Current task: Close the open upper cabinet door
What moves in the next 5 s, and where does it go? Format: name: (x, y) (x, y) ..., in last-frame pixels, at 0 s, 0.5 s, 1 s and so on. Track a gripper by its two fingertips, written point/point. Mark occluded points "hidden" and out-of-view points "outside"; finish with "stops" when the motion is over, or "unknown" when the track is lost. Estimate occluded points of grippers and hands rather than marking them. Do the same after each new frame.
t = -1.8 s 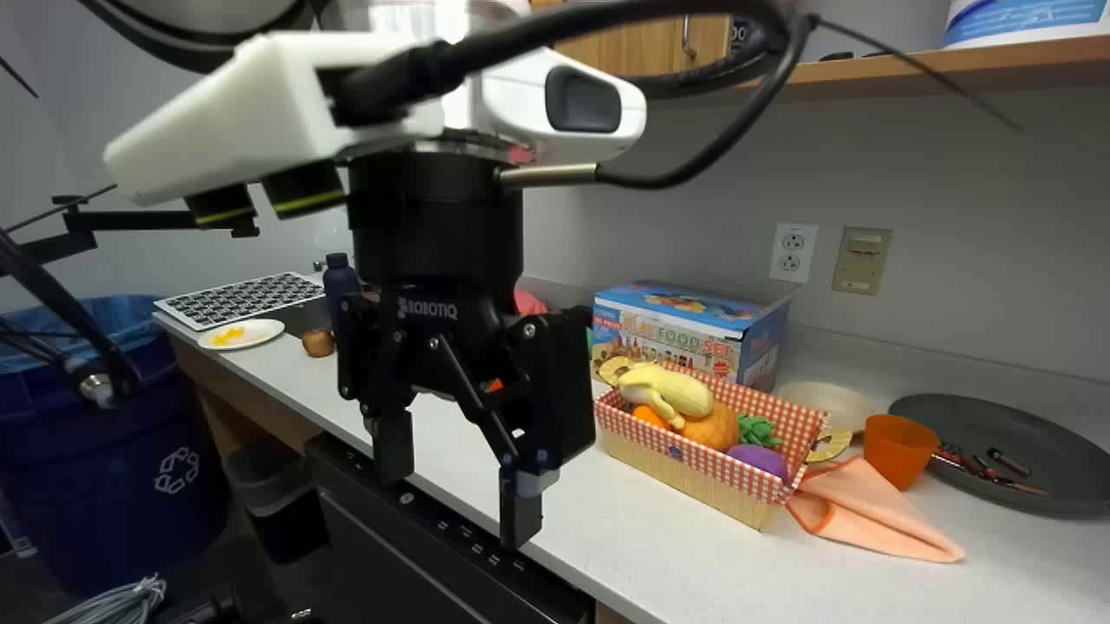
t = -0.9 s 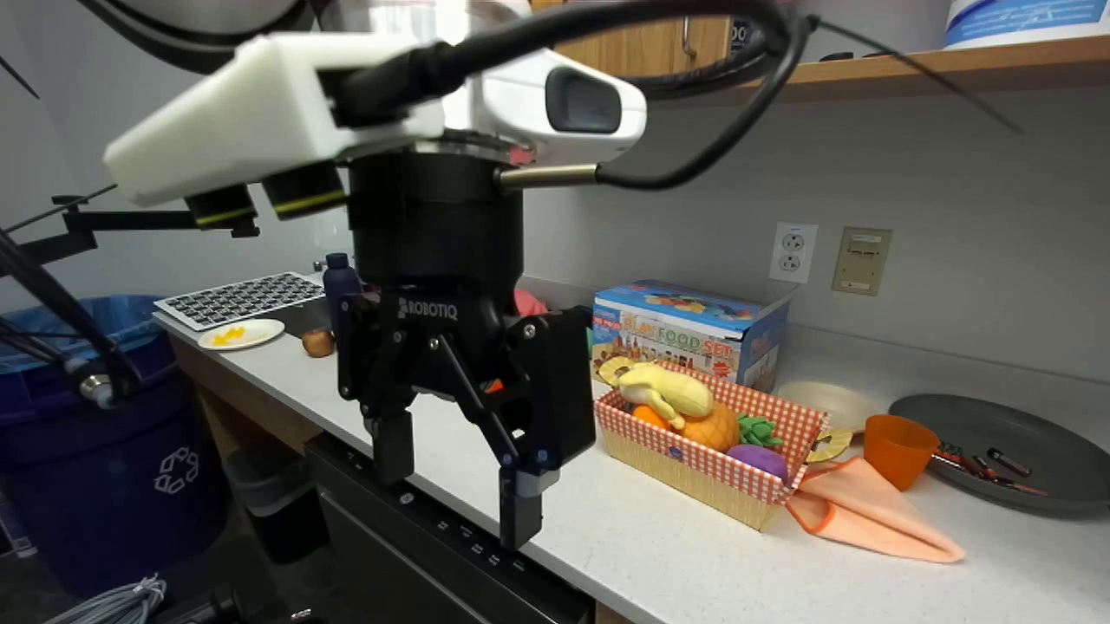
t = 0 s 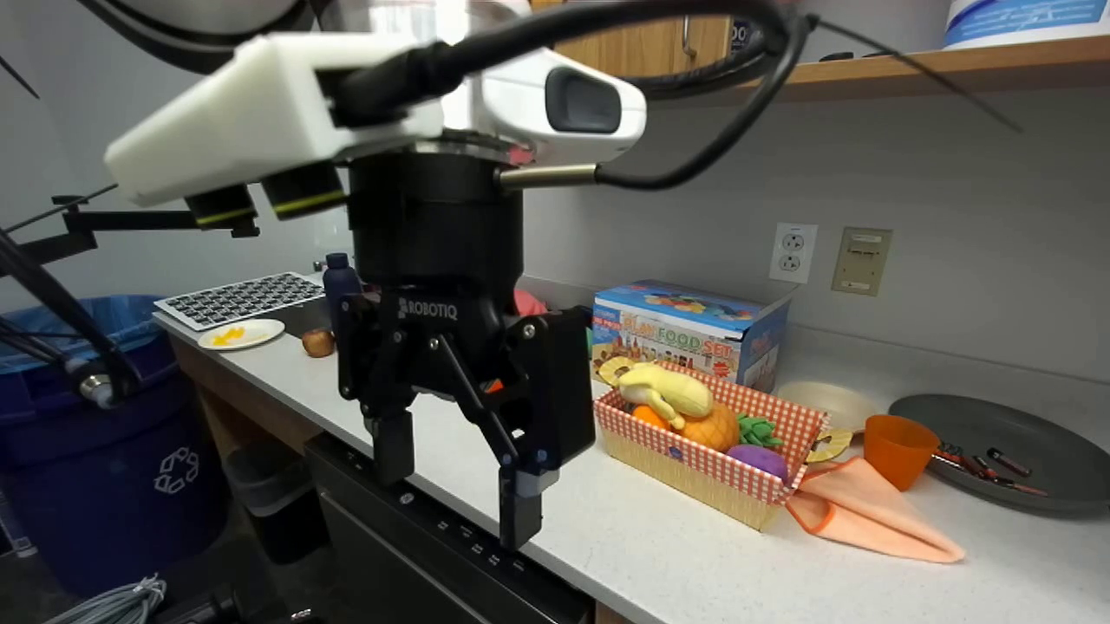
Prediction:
black two-finger gripper: (397, 477)/(517, 541) (397, 378)/(504, 406) (394, 361)/(498, 381) (377, 335)/(454, 341) (360, 309)/(410, 300) outside outside outside outside outside outside

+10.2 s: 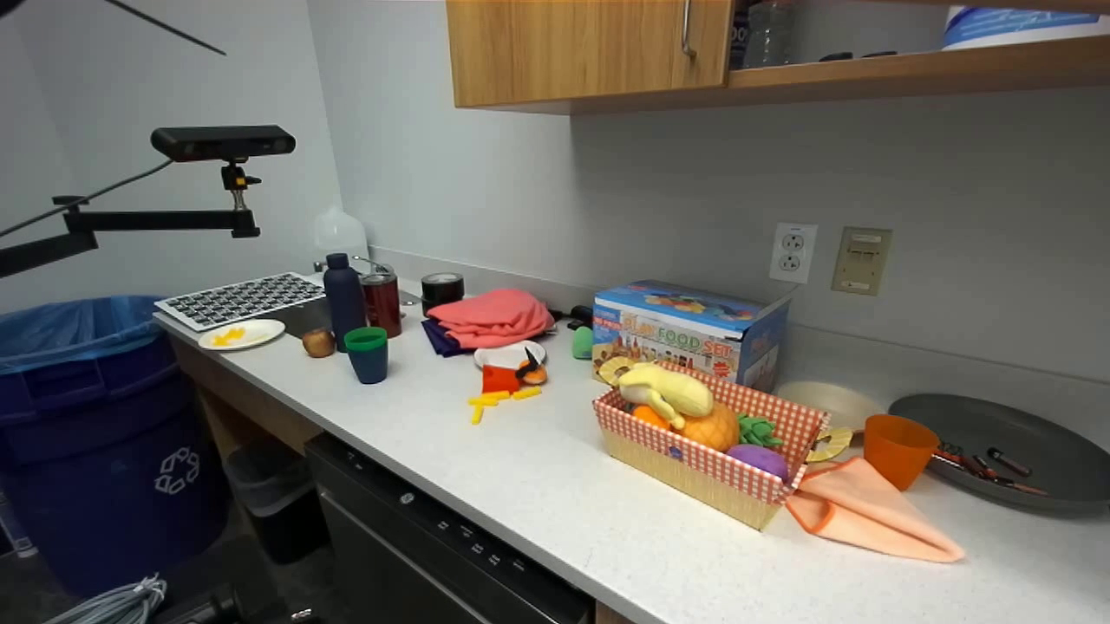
wooden cabinet door: (1034, 3) (961, 8) (917, 18) (905, 25) (899, 29) (901, 31) (903, 33) stops

